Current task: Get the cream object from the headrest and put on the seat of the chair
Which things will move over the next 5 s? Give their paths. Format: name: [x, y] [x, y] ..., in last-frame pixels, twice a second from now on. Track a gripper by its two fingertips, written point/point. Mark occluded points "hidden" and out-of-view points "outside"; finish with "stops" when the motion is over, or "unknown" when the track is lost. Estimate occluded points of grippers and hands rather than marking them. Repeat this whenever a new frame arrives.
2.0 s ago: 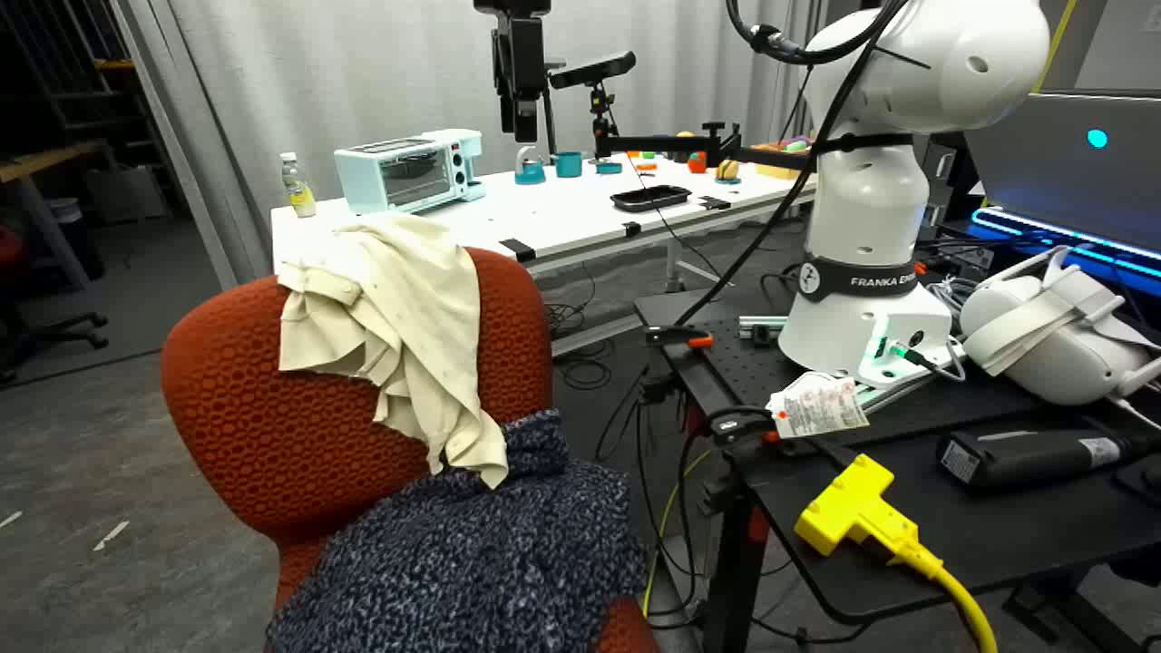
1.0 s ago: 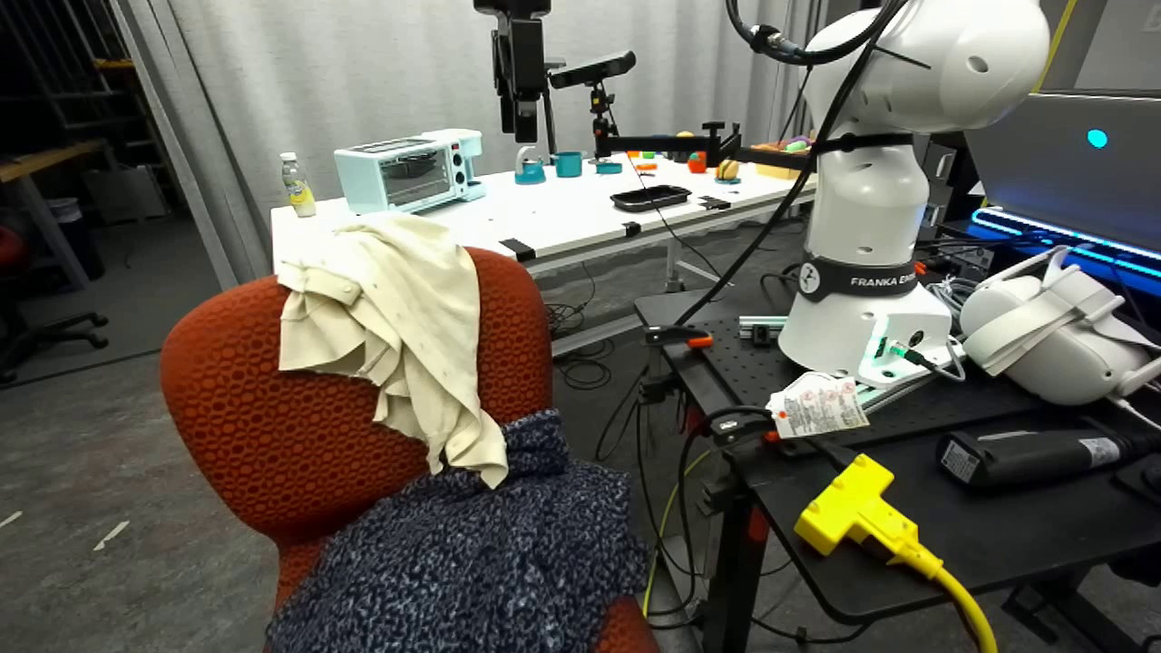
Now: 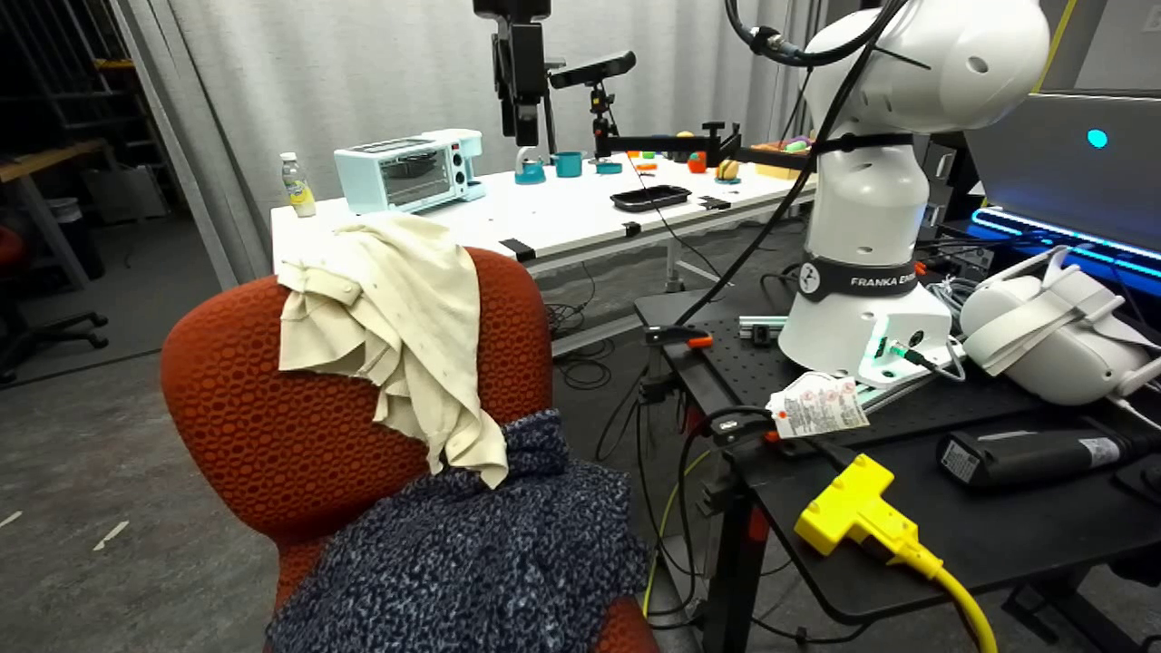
gripper: [512, 134]/[526, 145] [531, 212]/[545, 240] [531, 226]/[543, 256] [514, 213]/[521, 241] [467, 182]/[462, 203] [470, 187]/[466, 209] [446, 170]/[433, 191] [403, 187]/[385, 210] [387, 206]/[367, 231] [395, 231]/[379, 255] [387, 240]/[381, 250]

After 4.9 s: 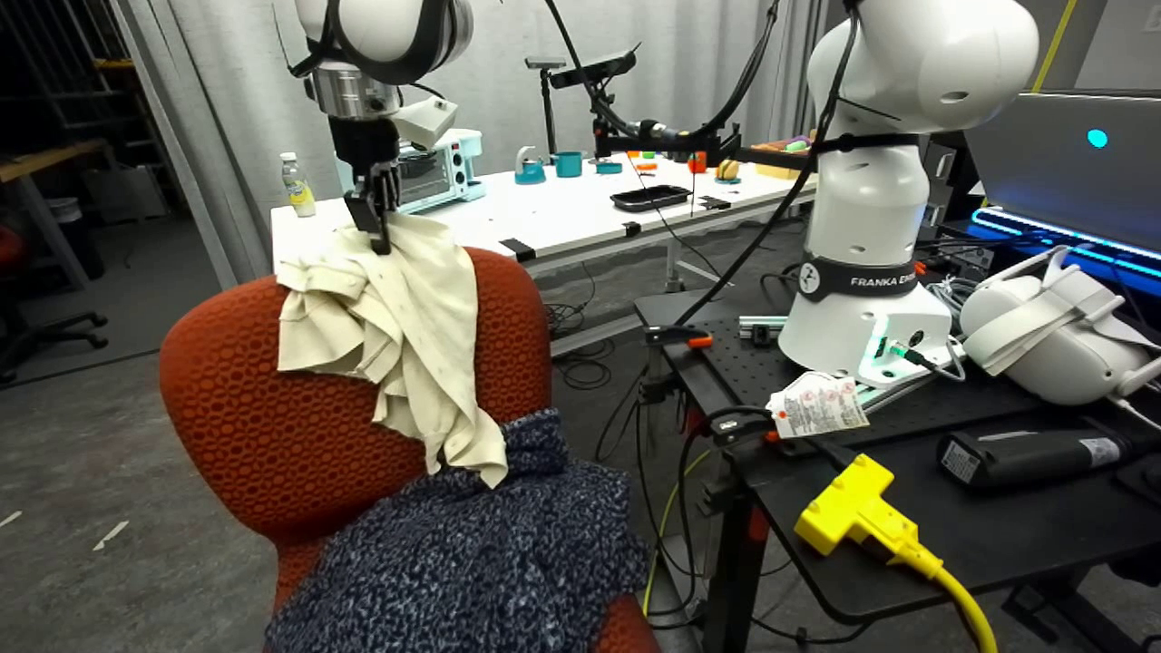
cream cardigan: [395, 326] [375, 328] [353, 331] [339, 336] [342, 341] [351, 346] [384, 347] [403, 338] [368, 319] [251, 315] [291, 244]
red swivel chair: [388, 481] [373, 485] [356, 491] [345, 495] [346, 495] [350, 494] [366, 488] [388, 481] [415, 477] [440, 475] [457, 477]
gripper: [390, 240]/[382, 252] [360, 242]/[356, 246] [326, 246]/[322, 250] [321, 250]/[317, 254] [326, 258]/[323, 261] [373, 273]/[373, 275] [424, 267]/[426, 269] [424, 265]/[429, 269] [341, 171]/[347, 176] outside outside

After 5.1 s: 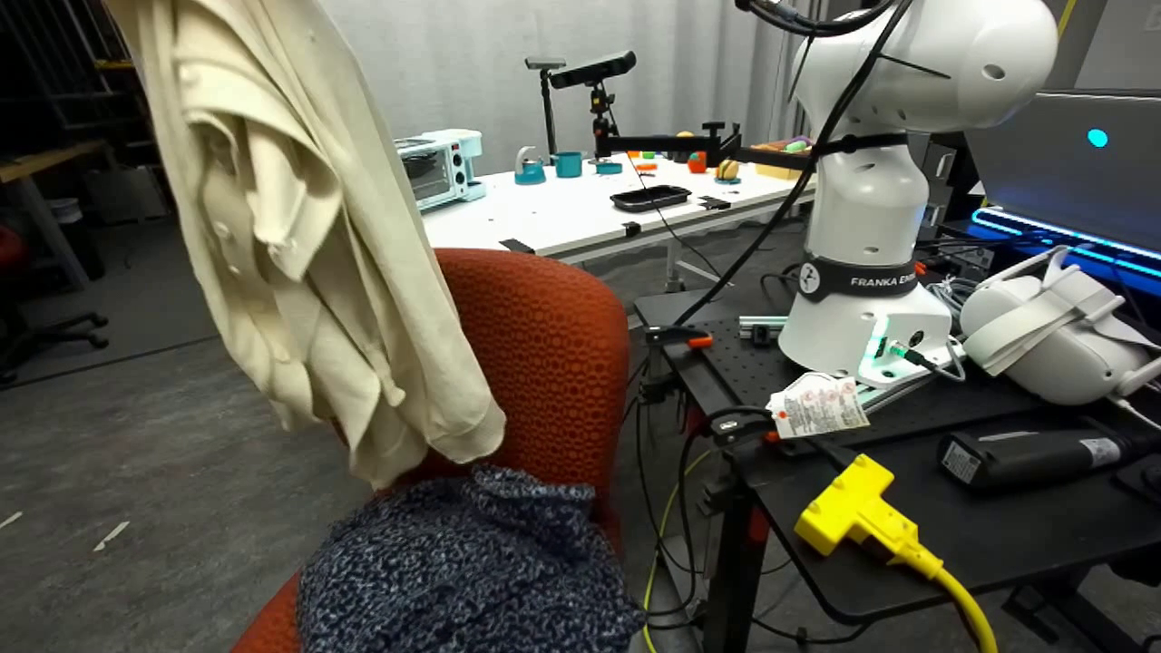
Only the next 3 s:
cream cardigan: [305, 232] [412, 537] [413, 556] [406, 556] [400, 557] [390, 557] [375, 555]
red swivel chair: [459, 477] [473, 479] [484, 483] [493, 487] [497, 495] [490, 506] [477, 517]
dark blue knitted sweater: [472, 580] [465, 592] [450, 601] [432, 608] [411, 614] [390, 620] hidden
gripper: outside [297, 185]/[319, 212] [323, 182]/[348, 215] [356, 150]/[371, 176] stops

